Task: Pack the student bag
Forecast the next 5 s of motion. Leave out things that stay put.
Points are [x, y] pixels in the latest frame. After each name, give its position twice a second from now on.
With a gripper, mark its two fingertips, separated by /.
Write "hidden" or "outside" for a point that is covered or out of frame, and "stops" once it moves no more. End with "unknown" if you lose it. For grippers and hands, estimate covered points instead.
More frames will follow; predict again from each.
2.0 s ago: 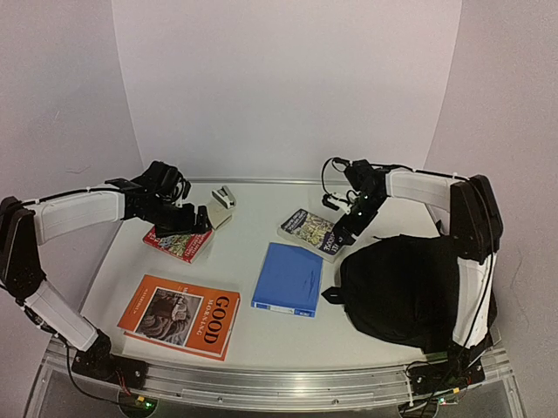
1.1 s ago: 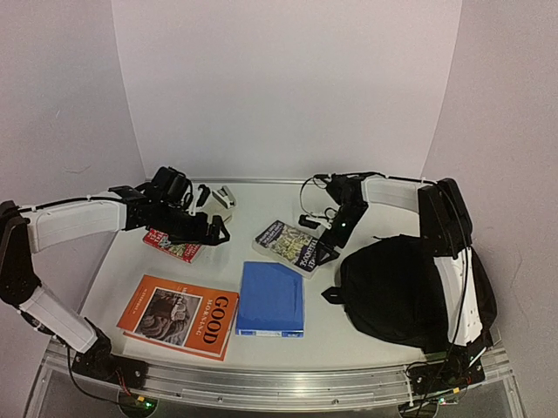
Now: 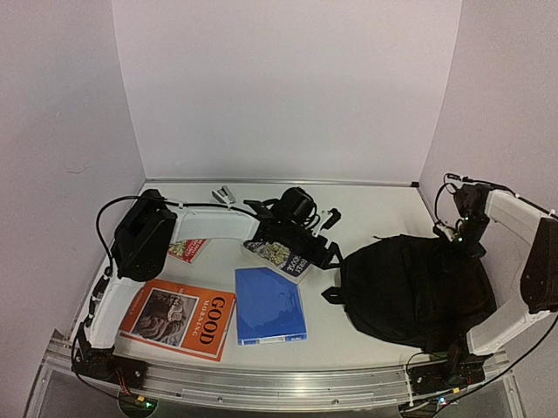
black backpack: [415, 292] [409, 284] [397, 270] [390, 266] [388, 265] [388, 265] [388, 265] [388, 265] [389, 263] [390, 261] [391, 259]
robot's left gripper: [322, 257]/[342, 265] [347, 283]/[349, 284] [349, 298]/[352, 300] [318, 260]/[332, 268] [313, 240]/[325, 242] [321, 248]/[331, 249] [321, 250]/[329, 251] [317, 252]/[325, 253] [319, 254]/[319, 254] [320, 254]/[320, 254] [323, 274]/[323, 274]
robot's right gripper: [437, 274]/[463, 263] [427, 280]/[450, 270] [374, 237]/[395, 227] [370, 219]/[391, 209] [347, 227]/[365, 218] [345, 231]/[363, 224] [344, 232]/[362, 224] [344, 232]/[362, 224] [344, 234]/[363, 226] [345, 238]/[364, 230] [352, 232]/[371, 226]

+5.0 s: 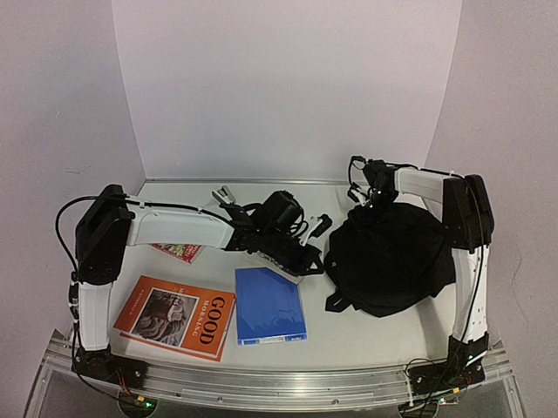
purple Treehouse paperback: [282, 253] [282, 253] [282, 253] [280, 253] [273, 249] [273, 249] [273, 249] [271, 247] [268, 244] stops
black backpack: [391, 259] [391, 259] [390, 259] [386, 256] [382, 245] stops
robot's left gripper: [323, 273]/[323, 273] [315, 264]/[315, 264] [315, 263]/[315, 263] [320, 270]/[320, 270] [323, 268]/[323, 268] [322, 265]/[322, 265] [322, 266]/[322, 266] [322, 265]/[322, 265] [326, 269]/[326, 269] stops
robot's right gripper: [352, 232]/[371, 226] [335, 218]/[351, 212] [322, 254]/[337, 249] [324, 249]/[324, 249] [340, 213]/[340, 213] [330, 224]/[347, 226] [322, 245]/[327, 244] [321, 217]/[321, 217] [337, 188]/[351, 195] [315, 230]/[333, 232] [322, 236]/[323, 236]

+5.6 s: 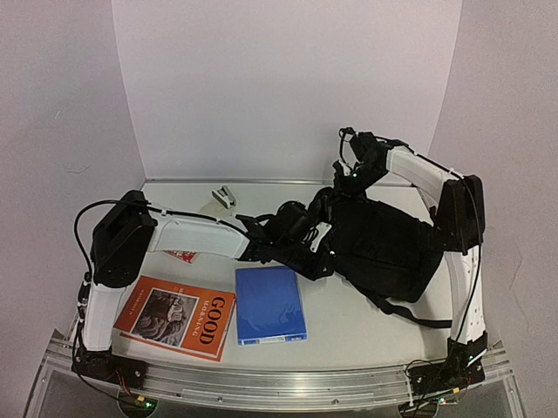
blue binder: [270, 306] [270, 306] [270, 306] [270, 306] [270, 306] [270, 308] [264, 328] stops
purple Treehouse paperback: [267, 242] [267, 242] [267, 242] [267, 242] [266, 243] [265, 244] [260, 258] stops
black backpack: [378, 246] [378, 247] [377, 250] [376, 249] [374, 239] [372, 229] [368, 236] [370, 242] [370, 246] stops
robot's left gripper: [332, 276]/[332, 276] [339, 285]/[339, 285] [307, 281]/[322, 286] [304, 211]/[327, 212] [308, 230]/[308, 230] [309, 236]/[310, 236] [336, 277]/[337, 277] [329, 279]/[330, 280] [313, 273]/[332, 279] [255, 266]/[288, 268] [191, 309]/[230, 309]
robot's right gripper: [330, 203]/[331, 203] [334, 215]/[334, 215] [342, 211]/[342, 211] [362, 240]/[363, 240] [374, 234]/[374, 234] [357, 189]/[357, 189] [347, 195]/[348, 195] [405, 234]/[406, 234] [396, 236]/[414, 232] [371, 191]/[396, 185] [310, 222]/[329, 211]

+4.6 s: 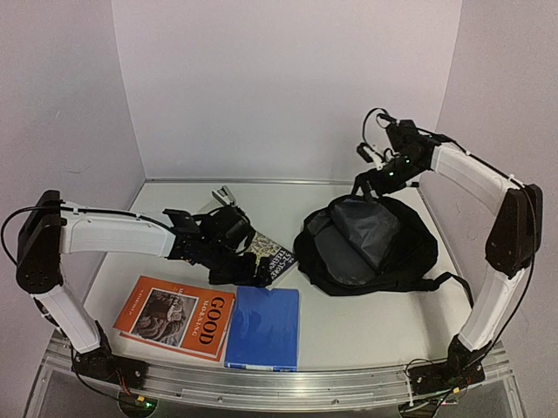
orange Good Morning book: [176, 316] [176, 316] [175, 316] [168, 311] [157, 293] [174, 288] [205, 261] [220, 246] [220, 246] [222, 247] [225, 247]
robot's left gripper: [236, 281]/[271, 282] [187, 317]/[226, 320] [184, 340]/[224, 350] [176, 340]/[213, 356] [191, 305]/[199, 309] [218, 293]/[219, 293] [250, 236]/[251, 237] [219, 223]/[251, 224] [176, 259]/[205, 244] [169, 276]/[191, 253] [175, 268]/[193, 245]
robot's right gripper: [353, 196]/[378, 188] [304, 230]/[322, 220] [303, 233]/[321, 223] [303, 233]/[321, 223] [305, 232]/[324, 222] [305, 232]/[324, 223] [308, 218]/[329, 212] [302, 212]/[324, 207] [267, 222]/[285, 215] [267, 237]/[282, 231] [269, 230]/[284, 223]

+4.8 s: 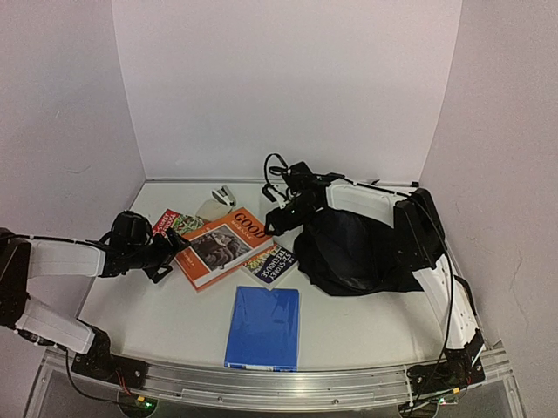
orange Good Morning book: [224, 247] [228, 242] [228, 224] [223, 197] [231, 176] [242, 179] [281, 210] [305, 268] [307, 291] [296, 278] [267, 234]
robot's left gripper: [171, 267]/[189, 243] [187, 264]/[198, 248] [186, 229]/[189, 224] [181, 207]/[182, 202] [192, 193]/[192, 189] [207, 199]/[208, 192] [201, 188]/[217, 173] [228, 214]/[243, 210] [260, 256]/[266, 258] [269, 264]/[270, 265] [236, 235]/[237, 233]
robot's right gripper: [268, 232]/[283, 225] [270, 228]/[286, 221] [277, 201]/[300, 204] [283, 164]/[297, 182] [250, 181]/[262, 201] [266, 183]/[269, 189] [311, 187]/[314, 189] [328, 258]/[328, 256] [328, 275]/[328, 273] [324, 271]/[323, 270] [322, 216]/[331, 211]

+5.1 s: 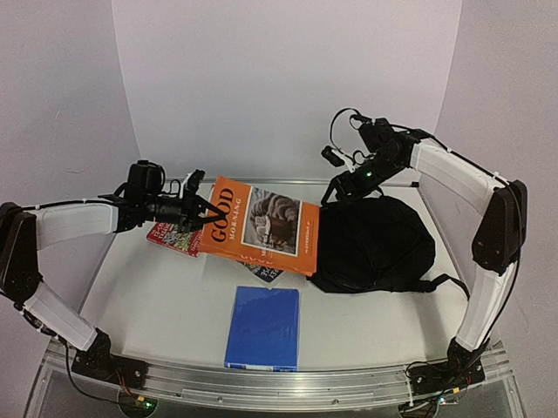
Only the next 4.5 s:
orange Good Morning book: [261, 226] [235, 201] [216, 197] [217, 199] [226, 199] [252, 203] [290, 218] [314, 217] [347, 212] [347, 227]
purple Treehouse paperback: [258, 257] [258, 257] [258, 257] [258, 257] [255, 256] [248, 255] [246, 255] [246, 255] [246, 255] [240, 255]
black backpack: [364, 245] [364, 245] [365, 244] [366, 244] [363, 241] [355, 233] [353, 233] [352, 233] [354, 232] [347, 232]
robot's left gripper: [223, 218]/[224, 216] [187, 189]/[188, 186] [181, 199]/[183, 196] [181, 200]/[183, 197] [186, 201]/[187, 198] [215, 206]/[215, 203] [259, 226]/[260, 223] [281, 217]/[281, 214] [315, 214]/[316, 211] [304, 233]/[316, 219]
robot's right gripper: [323, 205]/[336, 199] [295, 226]/[313, 217] [308, 235]/[313, 233] [322, 218]/[325, 217] [329, 211]/[329, 211] [330, 169]/[330, 169] [328, 166]/[328, 166] [321, 169]/[321, 169] [318, 165]/[318, 165] [317, 164]/[317, 164]

